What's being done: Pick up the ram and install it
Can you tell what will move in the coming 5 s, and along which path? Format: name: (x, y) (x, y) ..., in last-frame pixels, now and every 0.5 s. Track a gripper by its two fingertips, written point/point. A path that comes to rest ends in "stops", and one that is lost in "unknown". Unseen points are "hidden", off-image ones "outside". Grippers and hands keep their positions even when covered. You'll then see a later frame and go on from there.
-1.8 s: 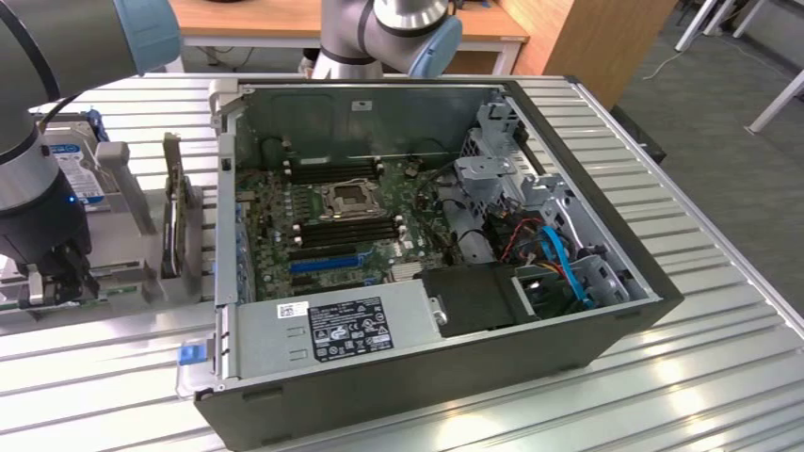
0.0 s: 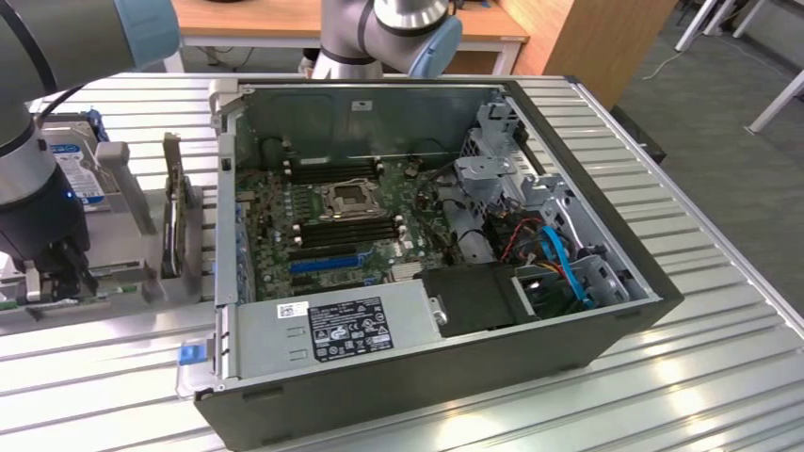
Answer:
black robot gripper: (68, 299)/(69, 293) (67, 298)/(68, 292) (66, 297)/(67, 291) (65, 296)/(66, 290) (64, 295)/(65, 289) (63, 294)/(65, 287) (63, 292)/(64, 286) (62, 290)/(63, 284) (61, 288)/(62, 282) stops

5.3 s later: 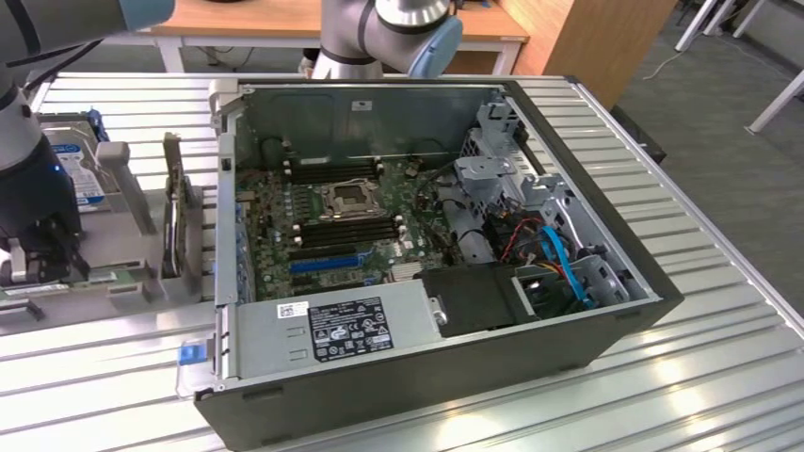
green RAM stick: (58, 285) (57, 283) (56, 281) (56, 278) (55, 276) (54, 274) (53, 272) (52, 270) stops
black robot gripper: (58, 282)/(59, 276) (57, 280)/(58, 274) (56, 278)/(57, 272) (55, 276)/(56, 270) (53, 273)/(54, 267) (51, 271)/(52, 264) (50, 268)/(51, 262) (48, 266)/(49, 260) (47, 264)/(48, 258) stops

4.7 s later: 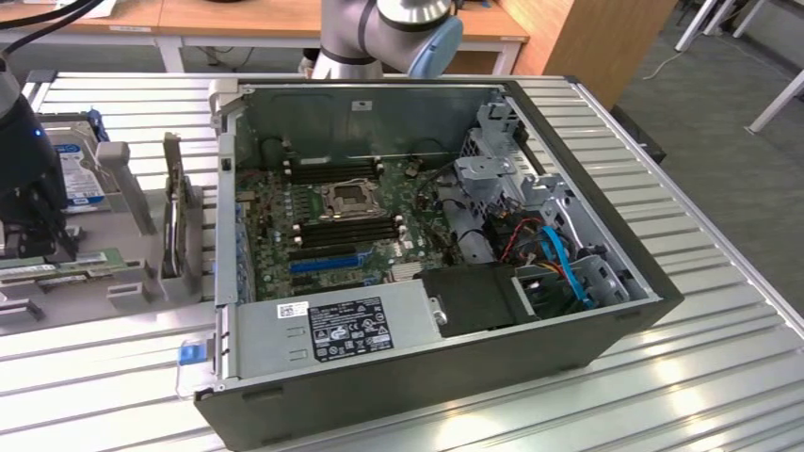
green RAM stick: (50, 266) (49, 264) (48, 262) (47, 261) (47, 259) (46, 257) (45, 255) (44, 254) stops
black robot gripper: (45, 261)/(46, 255) (44, 259)/(45, 253) (43, 257)/(45, 251) (42, 256)/(43, 249) (41, 254)/(42, 248) (39, 252)/(41, 246) (39, 250)/(40, 244) (38, 249)/(39, 242) stops

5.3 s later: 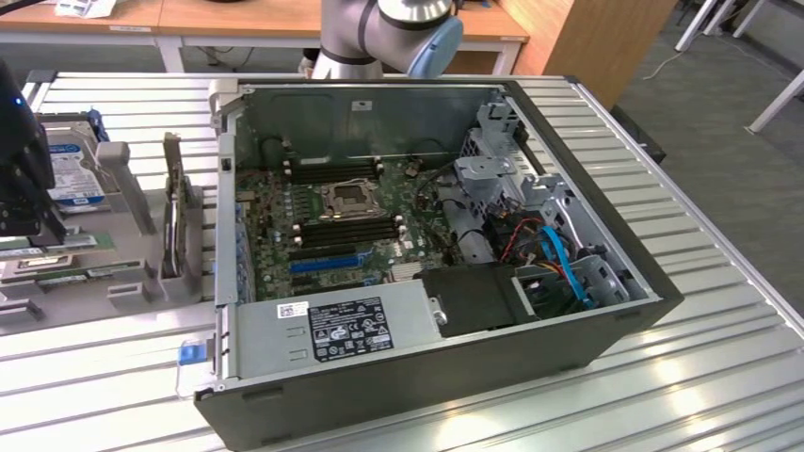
green RAM stick: (41, 249) (41, 247) (40, 246) (39, 244) (39, 243) (38, 241) (37, 240) (36, 238) stops
black robot gripper: (34, 242)/(35, 236) (32, 241)/(34, 234) (31, 239)/(32, 233) (30, 238)/(31, 232) (29, 236)/(30, 230) (28, 235)/(29, 229) (27, 234)/(28, 228) (26, 232)/(27, 225) stops

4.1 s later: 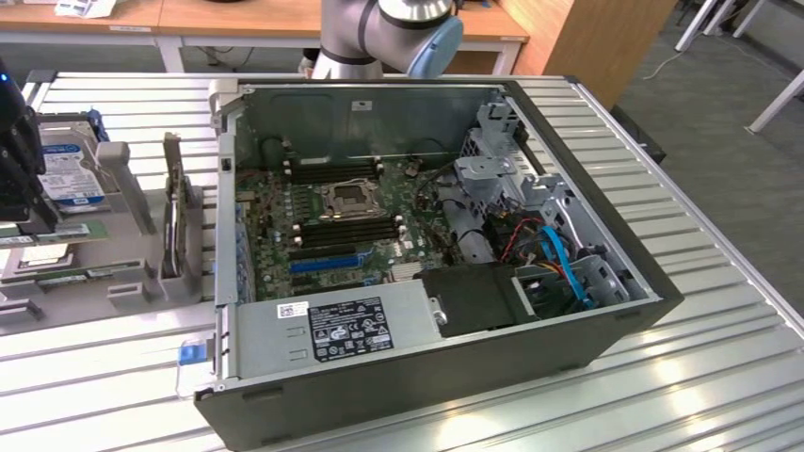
green RAM stick: (35, 236) (35, 235) (34, 234) (33, 233) (33, 232) (32, 231) (31, 229) (30, 227) stops
black robot gripper: (25, 230)/(26, 223) (24, 228)/(25, 222) (23, 227)/(24, 221) (22, 226)/(24, 220) (21, 225)/(23, 218) (21, 223)/(22, 217) (20, 221)/(21, 215) (19, 220)/(20, 213) (18, 218)/(19, 211) stops

